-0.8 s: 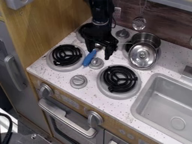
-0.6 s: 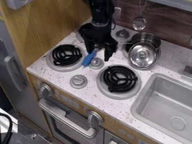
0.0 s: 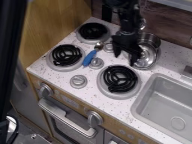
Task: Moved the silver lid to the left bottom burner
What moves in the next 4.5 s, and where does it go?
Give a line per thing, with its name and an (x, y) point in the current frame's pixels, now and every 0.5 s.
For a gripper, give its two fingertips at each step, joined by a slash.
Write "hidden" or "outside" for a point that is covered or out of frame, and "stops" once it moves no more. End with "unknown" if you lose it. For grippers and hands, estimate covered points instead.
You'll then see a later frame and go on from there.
silver lid: (143, 56) (143, 56) (143, 56) (142, 56) (140, 55) (119, 39) (93, 35) (69, 39) (66, 51) (65, 56)
black robot gripper: (116, 57)/(132, 66) (125, 54)/(141, 62) (132, 53)/(146, 59) (136, 54)/(145, 59) (136, 55)/(142, 58) (115, 38)/(121, 40) (88, 34)/(93, 36) (65, 36)/(71, 39) (61, 48)/(67, 51) (59, 54)/(66, 57)

